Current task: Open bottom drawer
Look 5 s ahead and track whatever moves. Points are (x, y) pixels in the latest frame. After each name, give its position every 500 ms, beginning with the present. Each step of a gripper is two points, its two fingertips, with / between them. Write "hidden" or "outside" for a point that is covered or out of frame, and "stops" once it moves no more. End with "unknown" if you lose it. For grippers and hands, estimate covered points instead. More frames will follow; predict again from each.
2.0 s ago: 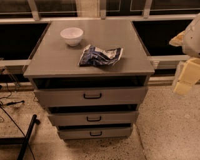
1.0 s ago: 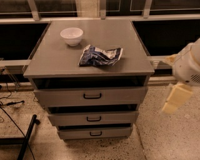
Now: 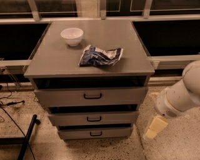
robot gripper with yellow fingers: (150, 94)/(146, 138) (148, 105)/(143, 146) (146, 124)/(141, 159) (143, 127)/(138, 159) (140, 130)/(135, 159) (137, 131)/(133, 159) (134, 126)/(130, 159) (132, 125)/(129, 159) (132, 125)/(128, 158) (129, 127)/(126, 159) (124, 130)/(122, 159)

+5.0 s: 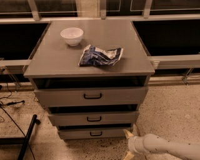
robot gripper with yellow fingers: (124, 130)/(122, 159) (120, 131)/(119, 159) (118, 130)/(117, 159) (117, 129)/(115, 159) (115, 128)/(114, 156) (114, 126)/(113, 154) (114, 126)/(113, 153) (114, 125)/(113, 152) stops

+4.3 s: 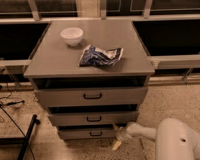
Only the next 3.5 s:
gray drawer with black handle: (95, 133) (95, 133) (95, 134) (95, 134) (95, 136) (95, 137) (95, 139) (95, 140)
robot gripper with yellow fingers: (113, 124)/(112, 150) (113, 125)/(113, 151) (113, 126)/(113, 152) (113, 127)/(114, 153) (114, 130)/(115, 156) (115, 133)/(116, 159) (116, 136)/(118, 159) (117, 138)/(119, 159)

